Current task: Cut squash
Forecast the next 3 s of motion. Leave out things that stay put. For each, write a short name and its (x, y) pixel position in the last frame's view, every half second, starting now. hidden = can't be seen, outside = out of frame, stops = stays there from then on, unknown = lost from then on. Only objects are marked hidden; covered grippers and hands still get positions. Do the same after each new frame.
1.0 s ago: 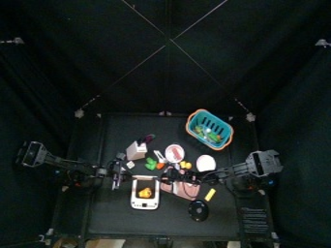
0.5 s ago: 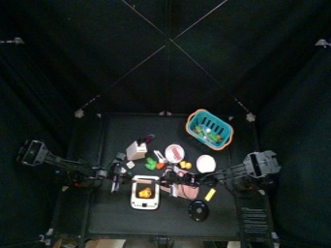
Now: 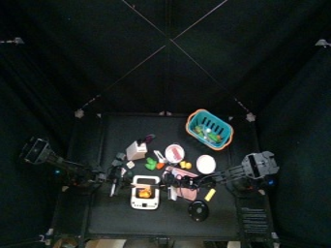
yellow toy squash half: (145, 195) (145, 195) (145, 195) (145, 202) (147, 225) stops

